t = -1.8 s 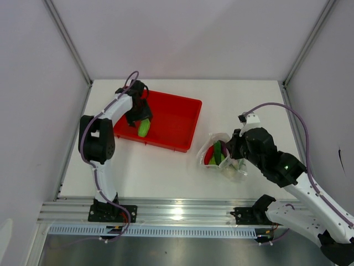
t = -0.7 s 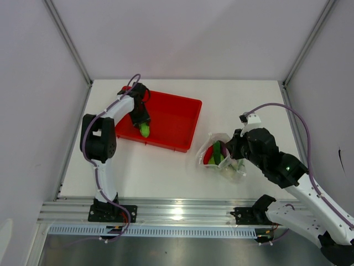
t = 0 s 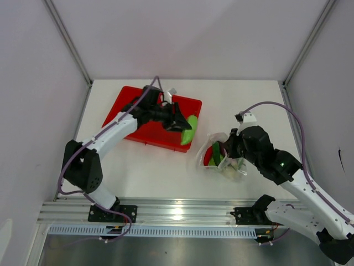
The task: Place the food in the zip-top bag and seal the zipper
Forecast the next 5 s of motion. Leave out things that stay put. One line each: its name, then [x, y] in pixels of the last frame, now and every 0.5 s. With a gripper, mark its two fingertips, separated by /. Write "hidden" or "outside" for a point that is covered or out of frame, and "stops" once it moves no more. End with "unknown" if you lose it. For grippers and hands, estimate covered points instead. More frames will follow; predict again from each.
light green bitter gourd: [189, 130] [203, 150] [209, 159] [216, 158] [220, 159] [223, 160] [222, 160] stops
purple eggplant: [224, 151] [224, 151] hidden hidden hidden [232, 162] stops
robot's left gripper: [187, 131]/[191, 128] [202, 150]/[206, 150] [206, 161]/[210, 160] [216, 156]/[220, 153] [219, 155]/[224, 151] [218, 159]/[228, 153] [217, 162]/[229, 154] [216, 161]/[229, 154] [212, 155]/[223, 154] [203, 149]/[217, 149] [189, 142]/[204, 143]
robot's right gripper: [224, 144]/[224, 144] [224, 144]/[224, 144] [224, 144]/[224, 144] [220, 150]/[220, 150] [217, 148]/[217, 148] [217, 146]/[217, 146] [218, 146]/[218, 146] [219, 147]/[219, 147] [220, 146]/[220, 146] stops

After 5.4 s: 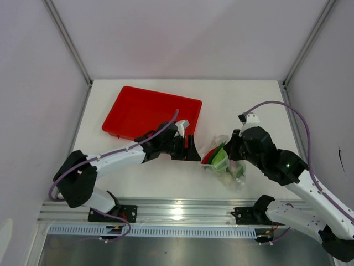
light green bitter gourd: [221, 158] [222, 161] [218, 156] [213, 165] [222, 171] [215, 174] [213, 171] [215, 169] [220, 165] [221, 160] [222, 159]
clear zip-top bag: [223, 161] [225, 161] [212, 158] [205, 164] [218, 174] [215, 172] [214, 173] [216, 170] [215, 165] [213, 160] [214, 159]
red chili pepper: [209, 156] [210, 160] [206, 156] [203, 163] [208, 167] [203, 171] [200, 168] [203, 166] [205, 160] stops
dark green cucumber: [215, 155] [216, 158] [214, 152] [210, 167] [212, 171] [207, 172] [204, 170] [206, 168] [212, 159] [211, 155] [210, 156]
purple eggplant: [232, 161] hidden hidden hidden [227, 181] hidden [220, 176] [221, 176] hidden [216, 151] [215, 151]
robot's left gripper: [189, 159]/[201, 159] [206, 161]/[207, 161] [213, 147]/[213, 147] [215, 153]/[215, 153] [209, 155]/[209, 155] [209, 158]/[209, 158] [204, 155]/[204, 155] [205, 154]/[205, 154] [207, 146]/[207, 146] [209, 143]/[209, 143] [211, 144]/[211, 144]
robot's right gripper: [224, 147]/[224, 147] [224, 147]/[224, 147] [218, 152]/[218, 152] [212, 159]/[212, 159] [212, 158]/[212, 158] [207, 163]/[211, 162] [208, 151]/[222, 149] [220, 155]/[236, 157] [230, 128]/[244, 135] [224, 129]/[233, 135] [216, 123]/[226, 128]

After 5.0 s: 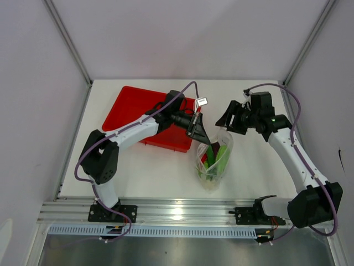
light green bitter gourd: [222, 159] [224, 160] [226, 159] [229, 158] [231, 159] [231, 161] [231, 163] [231, 165] [227, 170] stops
clear zip-top bag: [214, 159] [216, 160] [219, 160] [222, 159] [224, 159] [223, 159] [223, 161] [223, 162] [221, 165] [218, 166] [218, 166]
red chili pepper: [205, 157] [206, 157] [208, 158] [211, 159] [212, 160] [212, 160] [213, 160] [214, 160] [213, 161] [208, 163] [208, 164]
dark green cucumber: [210, 156] [212, 157] [214, 158] [217, 160] [220, 161] [220, 159] [221, 159] [221, 160] [222, 163] [219, 163] [218, 166]
purple eggplant: [215, 151] [217, 151] [219, 151] [222, 150] [224, 152] [226, 151] [228, 153] [229, 155] [229, 160] hidden hidden
robot's left gripper: [211, 144]/[211, 144] [212, 143]/[212, 143] [213, 143]/[213, 143] [215, 143]/[221, 145] [213, 145]/[227, 152] [217, 153]/[217, 153] [219, 151]/[219, 151] [220, 150]/[220, 150] [225, 151]/[225, 151] [223, 150]/[228, 155] [223, 153]/[233, 164]
robot's right gripper: [216, 124]/[226, 129] [218, 129]/[225, 131] [224, 131]/[225, 132] [230, 127]/[230, 127] [233, 126]/[233, 127] [232, 126]/[241, 131] [237, 131]/[250, 135] [241, 148]/[250, 151] [236, 154]/[236, 154] [235, 150]/[235, 150] [235, 148]/[235, 148]

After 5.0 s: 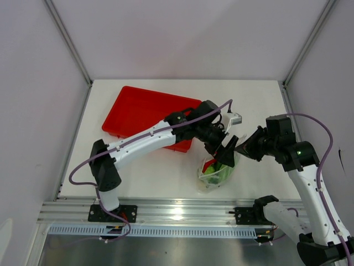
light green bitter gourd: [226, 168] [226, 168] [227, 168] [228, 166] [218, 161] [213, 163] [210, 163] [206, 162] [200, 160] [196, 163] [194, 164]
clear zip-top bag: [218, 166] [218, 166] [219, 166] [218, 167] [210, 163] [205, 166] [203, 164] [202, 163] [198, 164] [194, 167] [192, 168]
red chili pepper: [209, 165] [208, 165] [207, 165] hidden [202, 163] [198, 164] [195, 163] [192, 161] [187, 163] [183, 164] [181, 166]
dark green cucumber: [218, 167] [218, 168] [217, 170] [216, 176] [209, 174] [204, 176] [201, 174] [199, 173] [196, 173] [192, 175] [191, 177]
purple eggplant: hidden hidden hidden hidden [218, 172] [214, 174] [212, 173] [211, 173] [208, 173] [204, 173] [203, 174]
robot's left gripper: [223, 154]/[234, 165] [219, 148]/[233, 163] [223, 157]/[229, 165] [219, 159]/[219, 159] [210, 152]/[210, 152] [205, 157]/[205, 157] [203, 154]/[203, 154] [202, 153]/[202, 153] [197, 153]/[197, 153] [192, 157]/[192, 157] [191, 157]/[191, 157]
robot's right gripper: [236, 148]/[236, 148] [236, 149]/[236, 149] [235, 147]/[236, 147] [230, 142]/[241, 151] [226, 137]/[240, 141] [220, 134]/[231, 134] [215, 144]/[220, 140] [217, 145]/[217, 145] [215, 146]/[221, 142] [214, 150]/[221, 145] [214, 143]/[218, 140]

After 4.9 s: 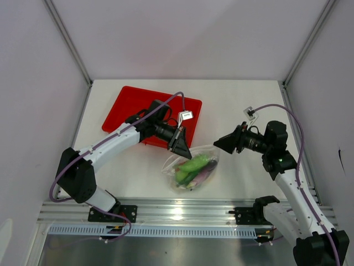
purple eggplant: [203, 173] [203, 174] [205, 175] [205, 176] [204, 176] [202, 176] [200, 176] [203, 181] stops
robot's left gripper: [191, 157]/[191, 157] [191, 157]/[191, 157] [191, 153]/[194, 162] [203, 149]/[209, 164] [206, 157]/[208, 162] [205, 161]/[205, 161] [199, 158]/[199, 158] [198, 160]/[198, 160] [201, 152]/[202, 160] [215, 144]/[218, 153] [216, 148]/[217, 151]
robot's right gripper: [214, 143]/[219, 140] [214, 143]/[216, 143] [217, 139]/[219, 139] [216, 140]/[218, 141] [220, 139]/[221, 140] [217, 136]/[231, 144] [209, 152]/[219, 148] [209, 159]/[211, 156] [207, 160]/[207, 160] stops

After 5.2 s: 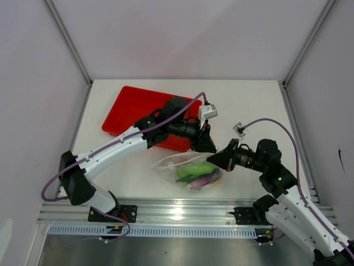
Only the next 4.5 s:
light green bitter gourd: [197, 168] [198, 169] [200, 170] [200, 174] [196, 176] [195, 176] [197, 174] [201, 171] [202, 170] [204, 170]
clear zip-top bag: [190, 171] [191, 171] [193, 172] [194, 175] [191, 177] [191, 177] [194, 175] [200, 171] [202, 169] [206, 168]
red chili pepper: [183, 166] [184, 166] [186, 166] [187, 167] [185, 167] [185, 167] [185, 167] hidden hidden [199, 161]
dark green cucumber: [190, 178] [191, 178] [193, 179] [196, 180] [196, 180] [197, 180] [200, 178] [206, 174] [208, 173] [210, 173]
purple eggplant: [203, 180] [204, 180] [206, 181] [208, 183] [206, 185] [205, 186] [208, 184] [212, 179] [214, 178] [216, 178]
robot's left gripper: [216, 148]/[217, 151] [216, 151]/[216, 151] [215, 153]/[215, 153] [211, 157]/[211, 157] [208, 160]/[208, 160] [207, 160]/[207, 160] [204, 160]/[204, 160] [188, 164]/[188, 164] [175, 169]/[175, 169] [165, 173]/[166, 173]
robot's right gripper: [207, 159]/[207, 159] [206, 159]/[206, 159] [210, 157]/[210, 157] [206, 163]/[208, 161] [203, 166]/[203, 165] [203, 167]/[203, 167] [209, 159]/[209, 159] [218, 150]/[218, 150] [223, 147]/[223, 147] [224, 149]/[224, 149]

